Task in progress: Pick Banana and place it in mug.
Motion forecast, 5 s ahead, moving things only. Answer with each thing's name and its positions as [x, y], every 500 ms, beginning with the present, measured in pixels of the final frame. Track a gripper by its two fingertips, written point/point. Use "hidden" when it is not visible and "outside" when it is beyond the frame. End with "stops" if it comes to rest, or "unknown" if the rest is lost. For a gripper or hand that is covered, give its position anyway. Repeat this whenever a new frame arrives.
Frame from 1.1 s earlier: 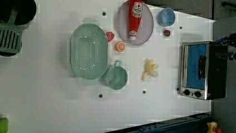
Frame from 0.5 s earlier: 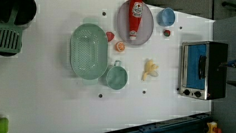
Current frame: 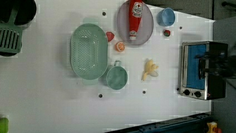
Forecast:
peeled yellow toy banana: [150, 69] [150, 69] [150, 70] [150, 71] [154, 66] [174, 61] [192, 56] [172, 64] [140, 73] [132, 74] [125, 77]
black two-finger gripper: [195, 57]/[202, 71] [163, 63]/[175, 69] [151, 70]/[162, 72] [144, 73]/[153, 74] [147, 70]/[154, 70] [166, 65]/[173, 66] [182, 60]/[189, 62] [162, 69]/[168, 71] [129, 77]/[136, 78] [123, 76]/[132, 79] [124, 71]/[137, 77]

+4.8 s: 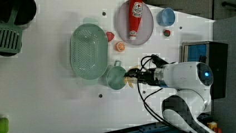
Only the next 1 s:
peeled yellow toy banana: [132, 76] [115, 78] [115, 78]
black two-finger gripper: [124, 75]/[136, 80] [126, 65]/[140, 73] [177, 56]/[188, 70]

